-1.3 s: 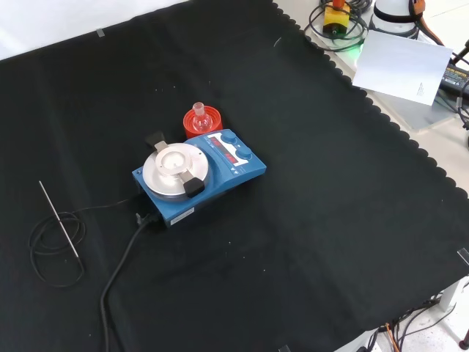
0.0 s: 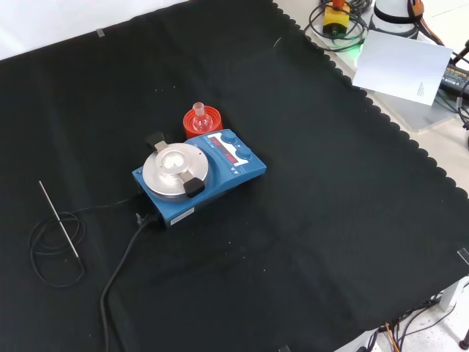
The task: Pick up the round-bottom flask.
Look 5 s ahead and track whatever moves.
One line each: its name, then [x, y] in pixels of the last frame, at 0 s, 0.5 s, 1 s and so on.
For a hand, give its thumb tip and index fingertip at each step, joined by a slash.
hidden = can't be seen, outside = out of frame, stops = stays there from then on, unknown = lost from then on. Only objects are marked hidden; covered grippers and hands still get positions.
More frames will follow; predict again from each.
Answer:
white five-fingered robot hand: outside outside [213, 26]/[174, 18] [215, 65]/[177, 56] [214, 79]/[177, 73] [214, 94]/[178, 89] [213, 104]/[178, 100] [212, 107]/[180, 105] [211, 110]/[181, 108] [210, 112]/[182, 111] [209, 113]/[182, 111]

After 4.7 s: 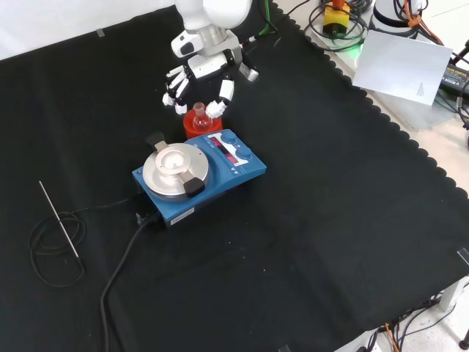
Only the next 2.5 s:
round-bottom glass flask: [202, 119] [202, 119] [201, 119] [201, 118] [196, 113] [192, 104]
white five-fingered robot hand: [210, 113]/[182, 111] [209, 113]/[182, 111] [208, 113]/[188, 112] [207, 114]/[190, 112] [204, 109]/[188, 105] [203, 101]/[186, 97]

